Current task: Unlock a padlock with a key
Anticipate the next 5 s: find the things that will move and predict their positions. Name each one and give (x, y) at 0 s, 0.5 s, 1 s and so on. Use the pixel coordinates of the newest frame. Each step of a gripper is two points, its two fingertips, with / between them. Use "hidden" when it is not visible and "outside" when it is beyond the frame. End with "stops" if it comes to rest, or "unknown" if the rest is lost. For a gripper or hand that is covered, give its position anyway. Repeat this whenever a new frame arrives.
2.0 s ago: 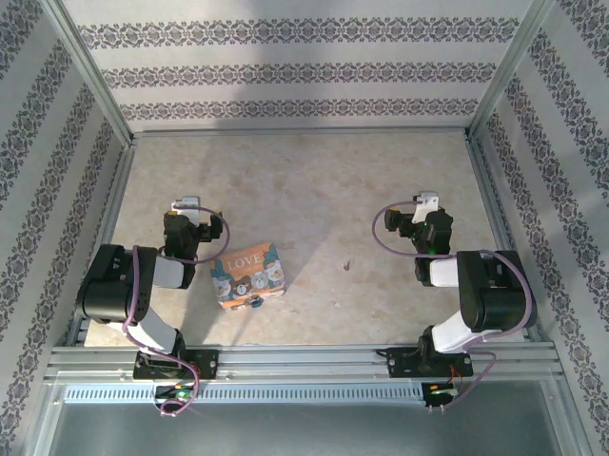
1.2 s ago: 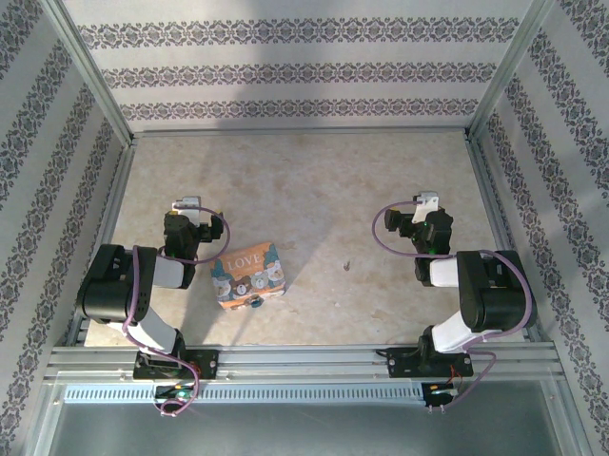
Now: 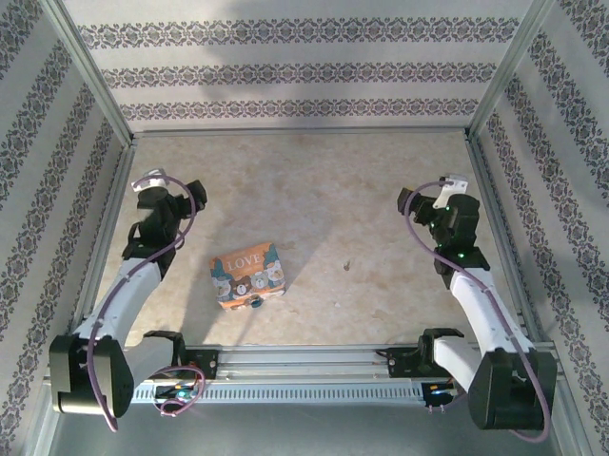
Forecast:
orange LOVE tin box: (247, 276) (247, 276) (247, 276) (247, 276) (248, 275) (252, 273) (259, 262) (274, 243) (287, 229) (295, 223) (302, 217)
small blue padlock: (256, 302) (256, 302) (256, 302) (256, 302) (256, 302) (259, 299) (264, 288) (272, 268) (281, 252) (290, 246) (299, 239)
robot's left gripper: (163, 194)/(195, 182) (173, 228)/(202, 211) (193, 265)/(218, 247) (210, 280)/(229, 258) (217, 282)/(233, 258) (220, 279)/(234, 255) (229, 264)/(247, 243) (246, 234)/(268, 219) (267, 216)/(289, 203) (274, 221)/(297, 208) (277, 208)/(301, 196)
robot's right gripper: (408, 188)/(441, 194) (389, 207)/(414, 219) (345, 241)/(370, 246) (307, 257)/(332, 257) (272, 261)/(296, 262) (260, 263)/(283, 265) (264, 250)/(287, 257) (279, 233)/(301, 243) (299, 215)/(320, 228) (307, 199)/(327, 212) (309, 204)/(330, 217)

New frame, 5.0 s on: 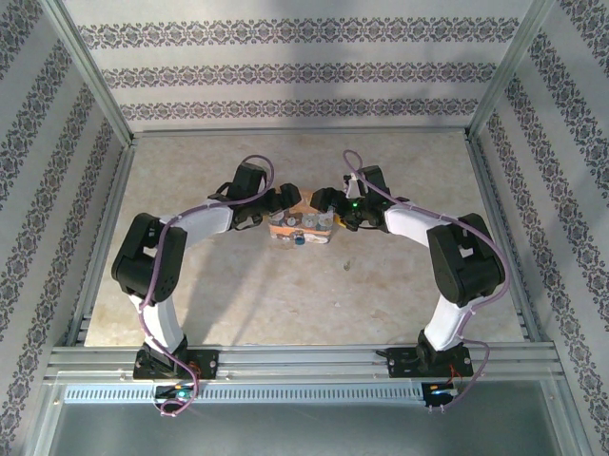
robot's left gripper: (277, 208)/(301, 196) (277, 193)/(299, 182) (234, 209)/(260, 202) (224, 225)/(251, 215) (225, 227)/(251, 216) (225, 228)/(252, 216) (226, 228)/(252, 216) (248, 224)/(264, 211) (263, 220)/(271, 212) (269, 224)/(275, 214) (272, 227)/(270, 212)
robot's right gripper: (309, 204)/(330, 217) (324, 213)/(350, 221) (347, 258)/(364, 258) (338, 271)/(351, 269) (340, 269)/(349, 267) (342, 267)/(345, 267) (345, 261)/(345, 261) (336, 225)/(337, 225) (308, 241)/(308, 241) (304, 244)/(304, 244) (286, 226)/(286, 226)

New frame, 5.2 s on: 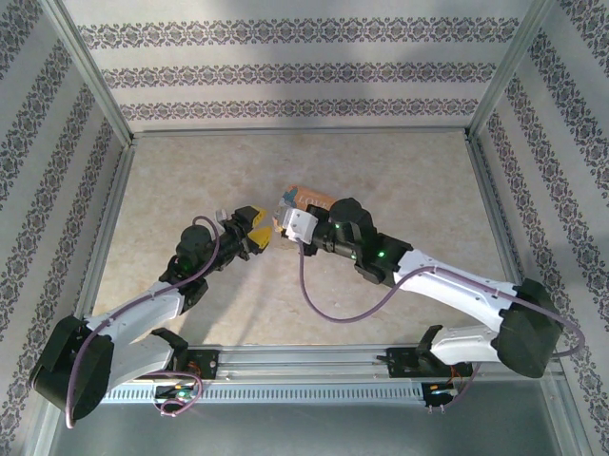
robot's right gripper: (278, 220)/(278, 220) (265, 218)/(265, 218) (263, 221)/(263, 221) (268, 221)/(268, 221) (265, 219)/(265, 218) (256, 215)/(256, 215) (256, 224)/(256, 224) (259, 229)/(259, 229) (259, 230)/(259, 230) (262, 233)/(262, 232) (264, 230)/(264, 230)

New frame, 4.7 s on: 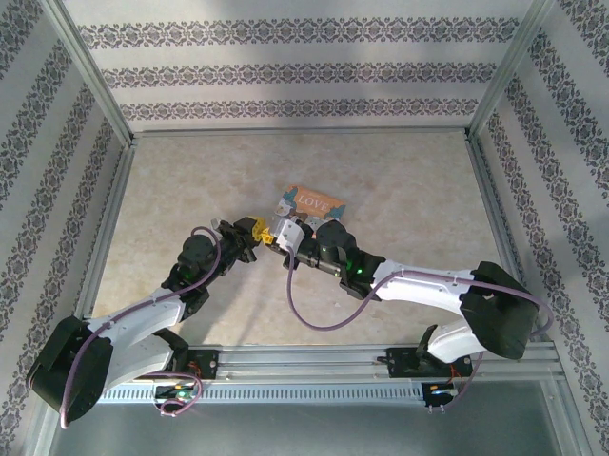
robot's left gripper: (265, 219)/(265, 219) (265, 222)/(264, 221) (267, 227)/(263, 217) (267, 227)/(262, 216) (266, 226)/(260, 214) (266, 226)/(259, 213) (265, 224)/(259, 213) (263, 222)/(260, 216) (261, 218)/(261, 218) (262, 197)/(262, 197) (288, 188)/(288, 188)
robot's right gripper: (263, 233)/(263, 232) (264, 230)/(264, 230) (263, 229)/(263, 229) (253, 224)/(253, 224) (256, 228)/(256, 228) (256, 227)/(256, 227) (254, 229)/(254, 229) (256, 230)/(256, 229) (259, 232)/(259, 232) (271, 231)/(290, 205) (291, 214)/(301, 204)

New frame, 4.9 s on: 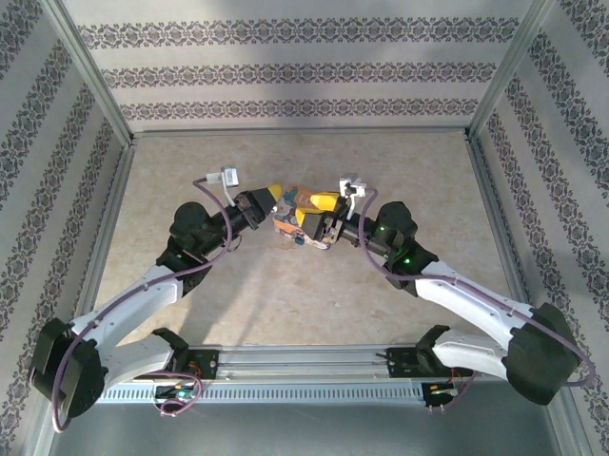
robot's left gripper: (281, 188)/(281, 188) (292, 185)/(292, 185) (292, 183)/(292, 184) (290, 182)/(290, 183) (254, 173)/(260, 176) (252, 199)/(260, 196) (265, 218)/(271, 210) (267, 219)/(269, 210) (267, 215)/(268, 207) (272, 212)/(272, 210) (271, 208)/(271, 208)
robot's right gripper: (296, 211)/(309, 199) (284, 214)/(288, 208) (281, 206)/(283, 202) (279, 205)/(279, 204) (284, 216)/(284, 215) (295, 219)/(295, 218) (289, 219)/(289, 219) (281, 215)/(281, 215) (277, 216)/(277, 216) (273, 216)/(273, 216) (277, 222)/(282, 209)

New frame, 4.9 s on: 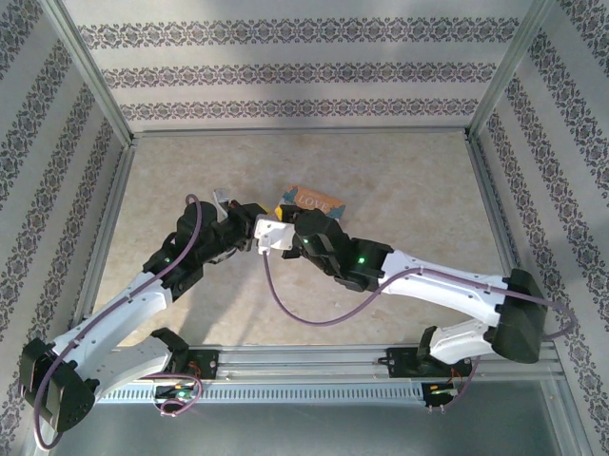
small metal key: hidden (280, 208) (288, 214) (296, 220) (295, 220) (294, 221) (299, 225) (310, 222) hidden hidden hidden
robot's left gripper: (272, 210)/(272, 210) (270, 196)/(271, 196) (292, 209)/(292, 209) (297, 215)/(297, 215) (297, 216)/(298, 216) (297, 215)/(297, 215) (264, 192)/(278, 204) (255, 224)/(276, 231) (264, 239)/(284, 245) (274, 250)/(290, 255) (280, 250)/(295, 254)
robot's right gripper: (274, 220)/(277, 210) (312, 219)/(324, 202) (307, 227)/(310, 217) (295, 230)/(296, 223) (291, 226)/(291, 223) (291, 225)/(291, 225) (300, 226)/(300, 226) (313, 219)/(313, 219) (309, 217)/(309, 217) (308, 219)/(308, 219) (304, 220)/(304, 220)

